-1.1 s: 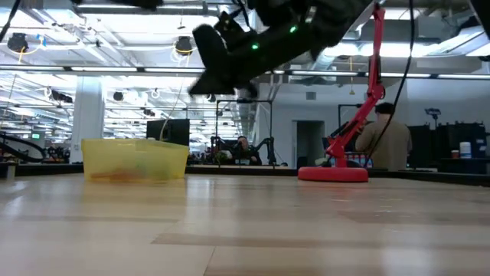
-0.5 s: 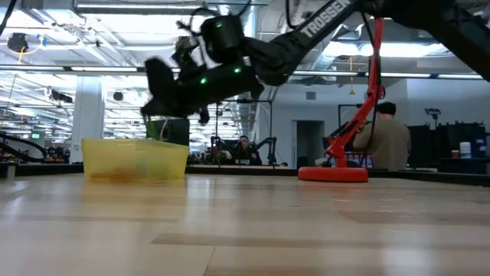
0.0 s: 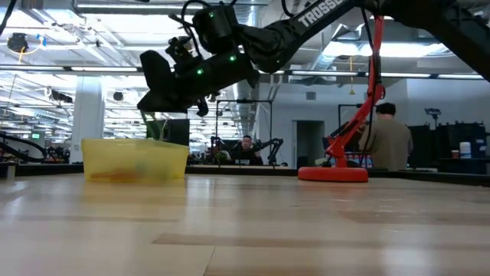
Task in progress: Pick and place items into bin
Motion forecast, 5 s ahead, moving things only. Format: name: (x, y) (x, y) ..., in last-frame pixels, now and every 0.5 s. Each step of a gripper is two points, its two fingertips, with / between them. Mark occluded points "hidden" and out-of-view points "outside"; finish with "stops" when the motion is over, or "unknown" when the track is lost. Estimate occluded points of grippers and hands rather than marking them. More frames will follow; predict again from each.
thin green item: (152, 129) (155, 151) (156, 166) stops
robot's left gripper: outside outside outside (136, 7)/(139, 6) (105, 28)/(108, 25) (118, 57)/(120, 52) (138, 72)/(140, 68) (131, 66)/(130, 60) (134, 62)/(134, 56) (134, 68)/(132, 64) (111, 55)/(104, 50)
robot's right gripper: (137, 106)/(142, 108) (144, 127)/(152, 130) (166, 84)/(175, 89) (291, 28)/(293, 33) outside outside/(409, 1) (453, 10)/(427, 27) outside/(445, 13) (443, 22)/(421, 34) (426, 39)/(409, 51) (426, 39)/(409, 51)

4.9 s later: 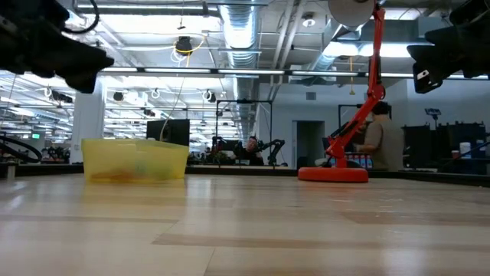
robot's left gripper: (112, 59)/(105, 54) (107, 51)/(99, 46) (107, 56)/(99, 52) stops

